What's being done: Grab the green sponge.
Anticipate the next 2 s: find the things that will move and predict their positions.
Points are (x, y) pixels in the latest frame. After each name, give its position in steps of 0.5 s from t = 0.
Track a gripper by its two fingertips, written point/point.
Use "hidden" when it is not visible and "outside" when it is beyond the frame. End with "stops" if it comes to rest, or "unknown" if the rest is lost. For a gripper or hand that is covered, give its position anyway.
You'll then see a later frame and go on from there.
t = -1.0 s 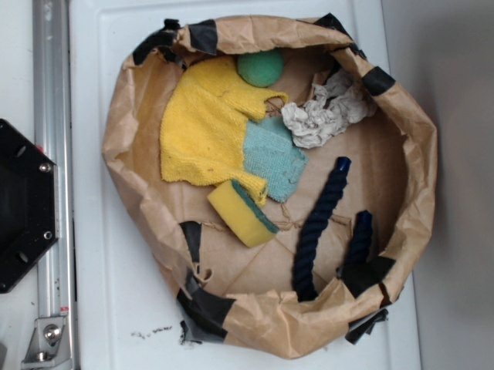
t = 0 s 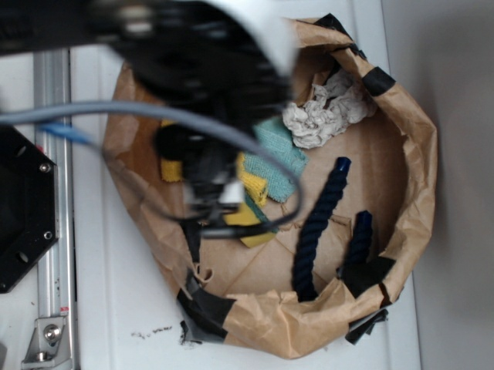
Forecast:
yellow and green sponge: (243, 213) (243, 213) hidden (237, 206) (248, 190)
black robot gripper: (193, 176)/(218, 123) (234, 216)/(265, 162) (226, 234)/(257, 187) (222, 221)/(244, 187) (229, 208)/(253, 170)

